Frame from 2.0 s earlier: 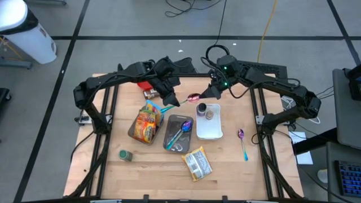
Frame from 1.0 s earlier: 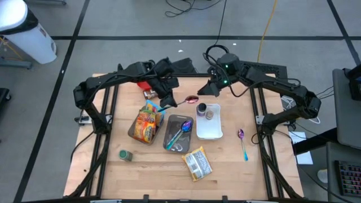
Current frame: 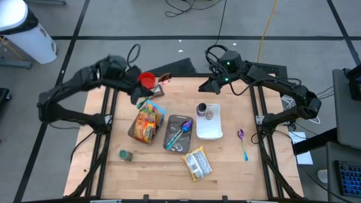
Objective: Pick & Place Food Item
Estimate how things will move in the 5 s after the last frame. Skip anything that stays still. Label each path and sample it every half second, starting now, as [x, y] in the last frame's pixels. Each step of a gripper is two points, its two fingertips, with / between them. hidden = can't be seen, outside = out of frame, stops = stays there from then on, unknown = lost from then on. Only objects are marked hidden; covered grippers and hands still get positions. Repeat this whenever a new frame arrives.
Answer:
large iridescent spoon: [155, 91] [163, 103] [172, 115] [177, 123] [180, 130] [180, 133] [179, 135] stops
robot's left gripper: [155, 94]/[155, 94] [169, 114]/[169, 114] [179, 128]/[180, 128] [178, 128]/[178, 128] [180, 132]/[180, 132] [180, 138]/[180, 138] [178, 137]/[178, 138] [179, 138]/[180, 138] [178, 137]/[181, 138] [177, 115]/[179, 117] [161, 106]/[162, 110]
robot's right gripper: [198, 90]/[199, 88] [198, 89]/[199, 86] [200, 83]/[201, 80] [202, 81]/[203, 78] [201, 83]/[202, 81] [212, 79]/[213, 78] [216, 81]/[217, 80] [216, 81]/[217, 80] [216, 81]/[217, 80] [216, 82]/[217, 81] [214, 90]/[214, 90]

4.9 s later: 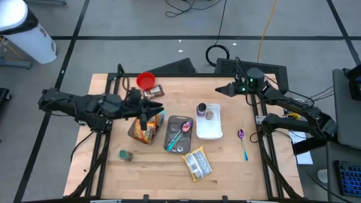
robot's left gripper: [164, 105]/[165, 109] [165, 119]/[166, 122] [165, 111]/[165, 114] [165, 110]/[164, 113] [165, 113]/[162, 116] [166, 106]/[164, 109] [167, 99]/[164, 103] [165, 78]/[164, 83] [162, 74]/[163, 76] [158, 71]/[162, 75] [160, 63]/[164, 66]
robot's right gripper: [215, 89]/[216, 89] [218, 82]/[216, 81] [217, 90]/[215, 87] [187, 112]/[187, 107] [179, 101]/[180, 96] [178, 106]/[179, 101] [178, 99]/[180, 95] [184, 88]/[184, 86] [184, 69]/[184, 68] [180, 80]/[179, 79] [177, 76]/[177, 76]

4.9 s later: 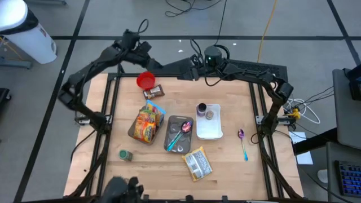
robot's left gripper: [160, 64]/[163, 67] [159, 64]/[162, 69] [159, 69]/[162, 75] [160, 76]/[164, 82] [158, 82]/[161, 89] [168, 73]/[171, 80] [175, 62]/[178, 69] [177, 66]/[179, 69] [178, 65]/[180, 68] [180, 62]/[182, 66] [188, 59]/[189, 62]
robot's right gripper: [177, 78]/[177, 78] [180, 73]/[181, 72] [180, 77]/[181, 76] [179, 79]/[180, 78] [179, 80]/[180, 78] [184, 73]/[186, 71] [197, 72]/[199, 70] [202, 72]/[203, 71] stops

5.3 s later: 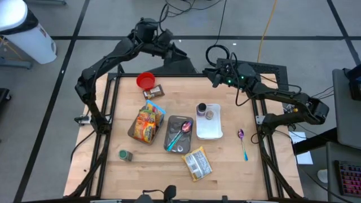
robot's left gripper: [187, 55]/[187, 58] [187, 56]/[187, 59] [186, 56]/[186, 59] [183, 54]/[183, 57] [170, 63]/[169, 66] [158, 76]/[158, 78] [152, 88]/[154, 90] [151, 97]/[152, 100] [160, 89]/[161, 92] [166, 89]/[167, 92] [169, 101]/[169, 104]
robot's right gripper: [202, 71]/[204, 69] [203, 70]/[205, 68] [203, 70]/[205, 68] [203, 70]/[205, 68] [203, 70]/[205, 68] [203, 70]/[204, 68] [201, 74]/[202, 72] [200, 80]/[200, 77] [220, 106]/[220, 101] [237, 129]/[237, 125] [236, 129]/[237, 125]

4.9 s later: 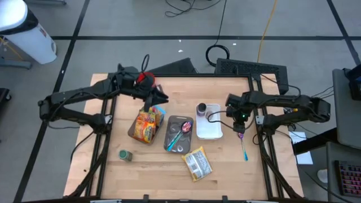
small iridescent spoon: [243, 144] [243, 144] [243, 144] [243, 144] [243, 145] [243, 146] [243, 147] [240, 142] [236, 149] [206, 155] [187, 140]
robot's left gripper: [169, 98]/[169, 101] [170, 105]/[169, 109] stops
robot's right gripper: [236, 129]/[237, 125] [237, 132]/[238, 127] [241, 132]/[242, 127] [241, 132]/[241, 127] [242, 134]/[242, 129] [242, 133]/[242, 132] [244, 132]/[244, 132] [240, 128]/[240, 128] [238, 133]/[238, 133] [213, 139]/[213, 139] [198, 125]/[198, 125]

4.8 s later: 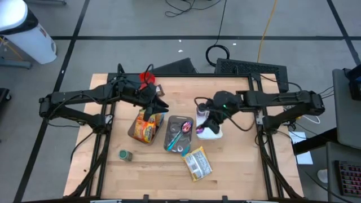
small iridescent spoon: [192, 140] [179, 140] [173, 127] [173, 126] [174, 125] [173, 124] [172, 122] [171, 120] [176, 117] [181, 119] [182, 131]
robot's left gripper: [169, 107]/[169, 111] [169, 105]/[170, 109] [170, 112]/[171, 115] [177, 121]/[177, 124] [179, 118]/[180, 120] [176, 119]/[177, 122] [175, 121]/[175, 122] [175, 122]/[175, 122] [179, 119]/[179, 119] [184, 118]/[184, 118] [187, 131]/[188, 131]
robot's right gripper: [202, 127]/[202, 127] [188, 126]/[188, 126] [184, 116]/[184, 116] [183, 110]/[183, 110] [185, 113]/[185, 113] [183, 111]/[183, 111] [183, 110]/[183, 110] [183, 110]/[183, 110] [184, 112]/[185, 108] [202, 95]/[204, 89] [209, 105]/[210, 102]

